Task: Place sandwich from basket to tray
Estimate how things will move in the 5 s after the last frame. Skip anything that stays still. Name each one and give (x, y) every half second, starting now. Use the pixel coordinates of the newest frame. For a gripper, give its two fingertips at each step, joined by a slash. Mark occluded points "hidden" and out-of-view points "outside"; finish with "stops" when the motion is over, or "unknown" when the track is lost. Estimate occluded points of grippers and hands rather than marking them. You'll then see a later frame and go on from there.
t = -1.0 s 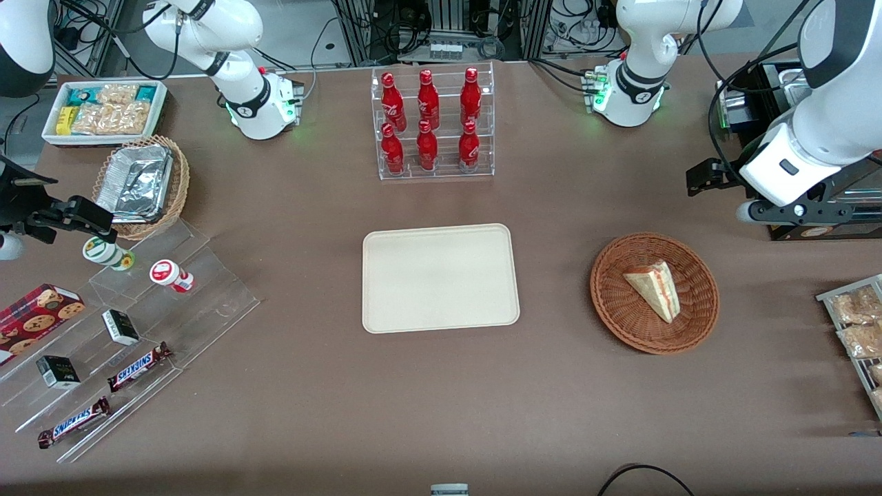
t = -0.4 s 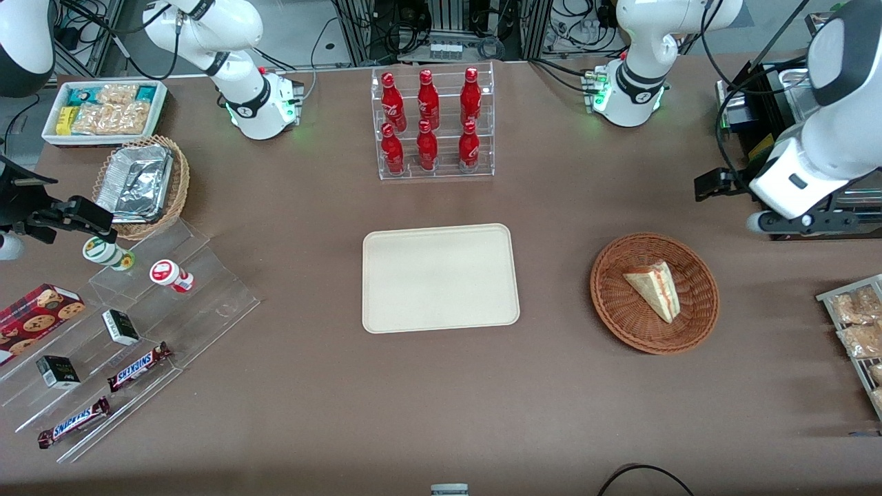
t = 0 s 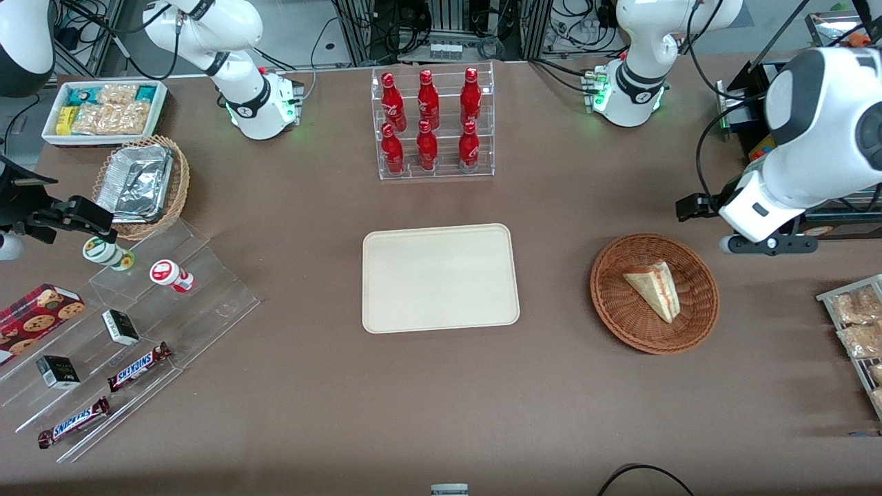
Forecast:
triangular sandwich: (656, 289) (656, 289) (656, 289) (656, 289) (656, 289) (656, 289) (656, 289) (650, 288) (632, 284) (615, 280) (543, 282)
gripper: (682, 217)/(730, 216) (665, 231)/(709, 231) (660, 248)/(700, 238) (658, 263)/(687, 242) (654, 270)/(678, 245) (647, 279)/(672, 254) (644, 289)/(668, 264) (639, 288)/(662, 265) (647, 275)/(657, 268) (611, 264)/(617, 262) (540, 262)/(546, 261)

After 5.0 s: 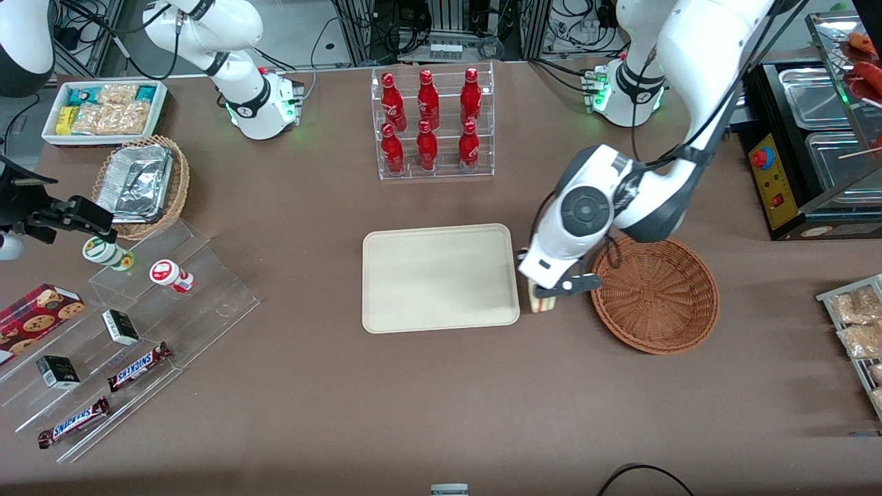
triangular sandwich: (540, 282) (465, 277) (456, 278) (449, 280) stops
gripper: (537, 262)/(544, 261) (462, 255)/(468, 254) (442, 264)/(448, 262) (444, 263)/(450, 261) (442, 262)/(448, 261) (430, 266)/(455, 258) (423, 262)/(460, 251) (450, 259)/(491, 250) (511, 259)/(556, 254) (543, 259)/(590, 254) (596, 230)/(645, 231)

